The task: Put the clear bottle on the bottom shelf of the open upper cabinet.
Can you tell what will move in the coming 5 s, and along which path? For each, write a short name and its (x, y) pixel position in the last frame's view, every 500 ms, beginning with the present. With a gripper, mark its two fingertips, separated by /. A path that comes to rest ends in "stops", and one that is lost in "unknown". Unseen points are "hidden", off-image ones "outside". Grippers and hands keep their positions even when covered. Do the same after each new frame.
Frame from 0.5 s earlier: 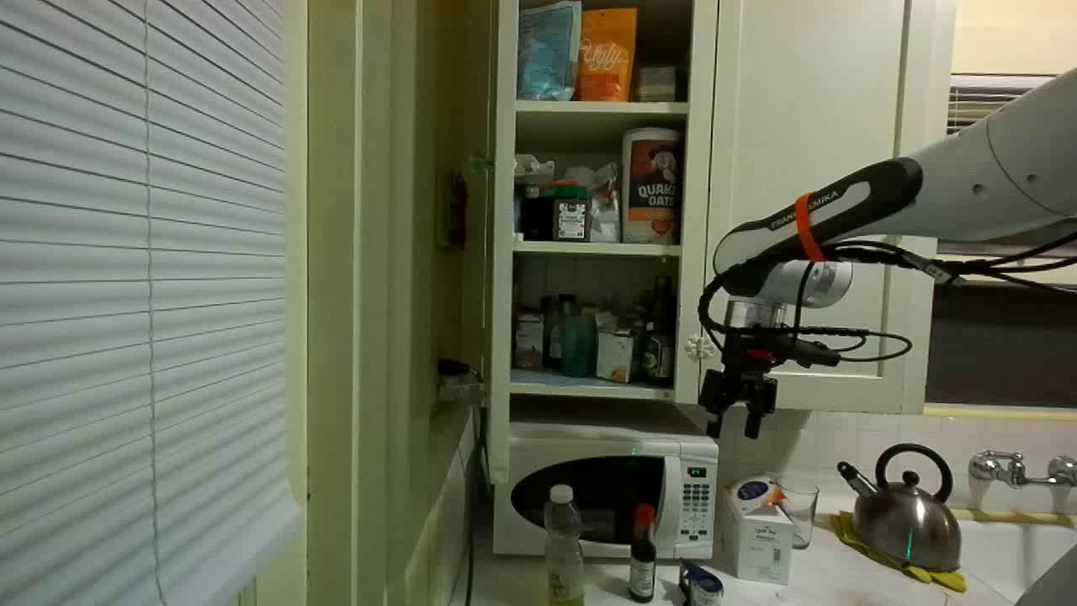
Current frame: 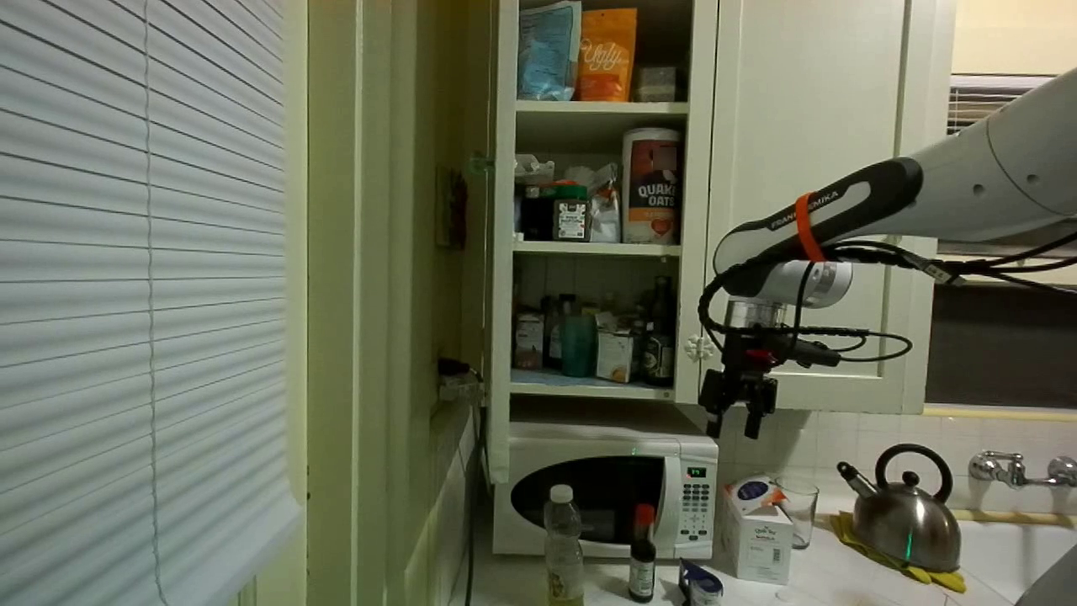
gripper: (750, 438)/(715, 438) (690, 453)/(648, 454) (643, 465)/(599, 470) (638, 467)/(592, 471) (628, 500)/(578, 502) (618, 494)/(569, 497) (613, 497)/(564, 499) (609, 506)/(560, 507) (602, 516)/(554, 517) (590, 526)/(542, 525) (576, 527)/(542, 528)

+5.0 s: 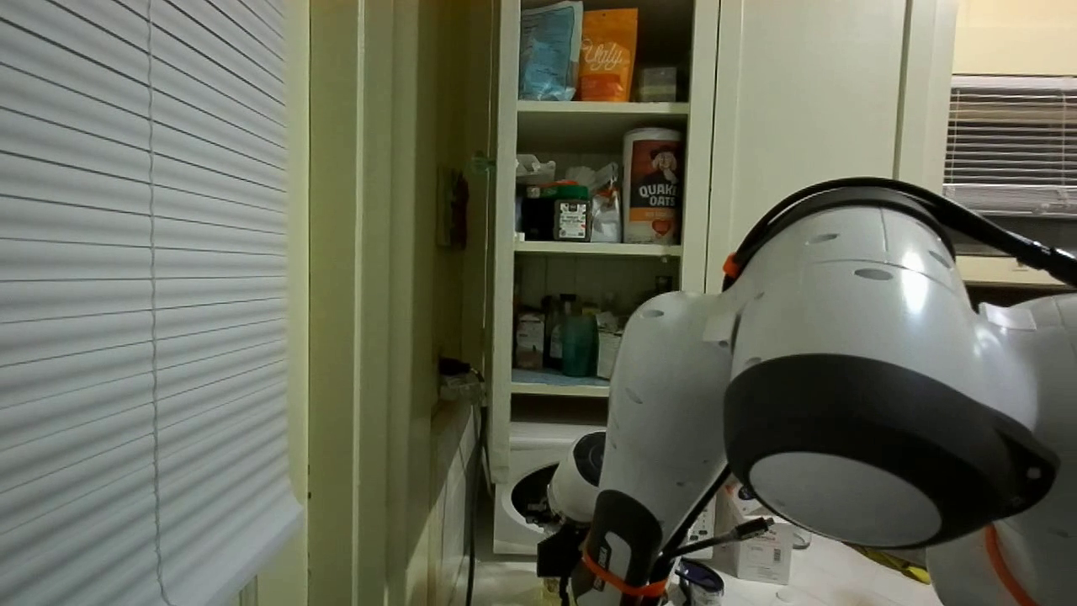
clear plastic bottle: (564, 552) (574, 497) (585, 441) (573, 369) (564, 330) (553, 328) (541, 329) (530, 331) stops
gripper: (576, 527)/(542, 528) (578, 508)/(548, 510) (611, 429)/(581, 427) (594, 343)/(566, 336) (584, 302)/(556, 297) (571, 306)/(545, 303) (560, 305)/(535, 301) (551, 312)/(527, 307) (547, 320)/(523, 314) (543, 319)/(506, 310) (552, 321)/(513, 315)

